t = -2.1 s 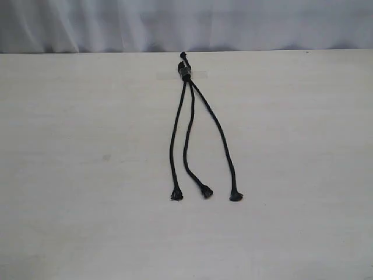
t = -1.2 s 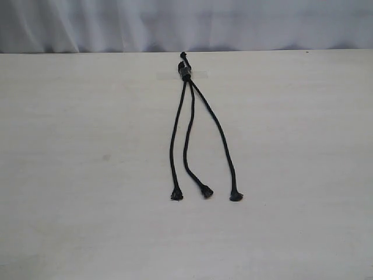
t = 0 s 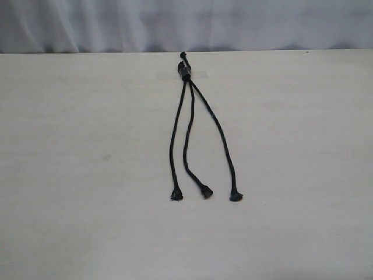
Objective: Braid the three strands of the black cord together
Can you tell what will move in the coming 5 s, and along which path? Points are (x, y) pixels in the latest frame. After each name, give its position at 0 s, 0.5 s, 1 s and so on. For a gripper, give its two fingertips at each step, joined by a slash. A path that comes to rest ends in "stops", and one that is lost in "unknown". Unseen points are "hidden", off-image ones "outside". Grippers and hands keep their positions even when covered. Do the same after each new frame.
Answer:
black three-strand cord: (195, 134) (195, 134) (195, 134) (195, 134) (195, 133) (192, 128) (189, 130) stops
robot's left gripper: outside outside (28, 147)/(29, 147) (32, 149)/(33, 149) (33, 147)/(33, 147) (33, 146)/(33, 146) (34, 145)/(34, 145) (37, 145)/(37, 145) (37, 145)/(37, 145) (37, 145)/(37, 145) (36, 148)/(36, 148)
robot's right gripper: outside (349, 77)/(352, 78) (224, 116)/(227, 116) (185, 175)/(196, 167) (191, 180)/(194, 179) (162, 147)/(165, 146) (122, 173)/(124, 173) (164, 150)/(177, 146) (164, 177)/(179, 170) (179, 154)/(181, 153) (186, 151)/(191, 149)

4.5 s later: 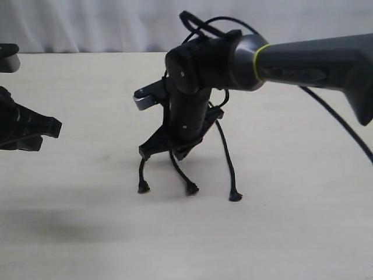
black three-strand cord: (187, 131) (187, 131) (187, 131) (190, 129) (197, 125) (201, 127) (205, 129) stops
robot's left gripper: (37, 145)/(37, 145) (36, 148)/(36, 148) (36, 148)/(36, 148) (36, 148)/(36, 148) (36, 148)/(36, 148) (37, 149)/(38, 149) (35, 151)/(35, 151) (117, 135)/(117, 135) (224, 155)/(224, 155) (224, 163)/(245, 172) (232, 176)/(237, 179)
robot's right gripper: (179, 154)/(181, 153) (186, 151)/(191, 149) (171, 179)/(184, 171) (186, 142)/(188, 140) (254, 121)/(256, 120) (260, 154)/(262, 154) (249, 158)/(266, 156) (308, 129)/(329, 135) (326, 132)/(348, 139) (327, 130)/(349, 138) (325, 128)/(347, 136)

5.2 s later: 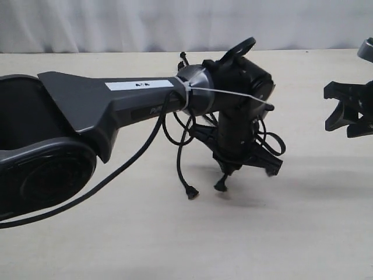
black three-strand cord: (207, 129) (201, 126) (194, 126) (189, 131) (188, 132) (188, 132) (188, 132) (193, 129) (201, 126) stops
robot's left gripper: (231, 172)/(232, 173) (199, 114)/(200, 114) (152, 140)/(153, 141) (148, 162)/(158, 164) (60, 118)/(83, 120) (47, 140)/(47, 140) (42, 138)/(42, 138) (43, 136)/(43, 136) (54, 138)/(54, 138) (118, 158)/(119, 158) (137, 143)/(159, 140)
robot's right gripper: (325, 127)/(347, 135) (320, 123)/(341, 132) (308, 119)/(327, 129) (266, 127)/(286, 131) (194, 173)/(216, 168) (154, 182)/(174, 171) (164, 189)/(175, 183) (177, 164)/(180, 163) (215, 150)/(218, 149) (221, 146)/(223, 145) (214, 145)/(217, 144)

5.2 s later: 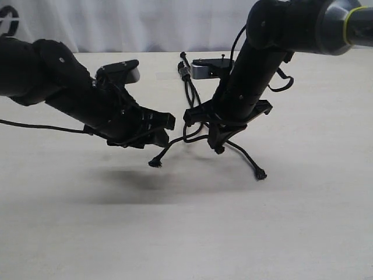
black three-strand cord: (200, 124) (202, 123) (204, 124) (205, 125) (201, 127) (198, 129) (198, 131) (198, 132) stops
robot's left gripper: (145, 146)/(168, 144) (165, 164)/(166, 164) (166, 165)/(167, 165) (166, 166)/(167, 166) (166, 166)/(167, 166) (183, 194)/(184, 194) (188, 194)/(188, 194) (189, 193)/(190, 193) (190, 193)/(191, 193) stops
robot's right gripper: (211, 145)/(213, 145) (224, 139)/(227, 138) (256, 127)/(259, 126) (248, 154)/(250, 154) (220, 174)/(221, 174) (217, 175)/(219, 175) (233, 173)/(235, 174) (225, 179)/(227, 179) (219, 173)/(221, 174) (230, 166)/(232, 166) (216, 184)/(218, 185)

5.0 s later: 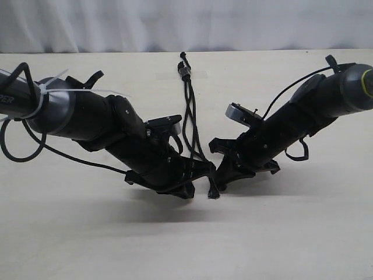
robot's left gripper: (192, 195)/(193, 195) (184, 195)/(202, 194) (157, 200)/(178, 197) (72, 144)/(72, 144) outside outside outside outside outside outside outside
robot's right gripper: (216, 184)/(218, 185) (214, 184)/(220, 186) (256, 160)/(275, 166) (317, 171)/(319, 171) outside outside outside outside outside stops

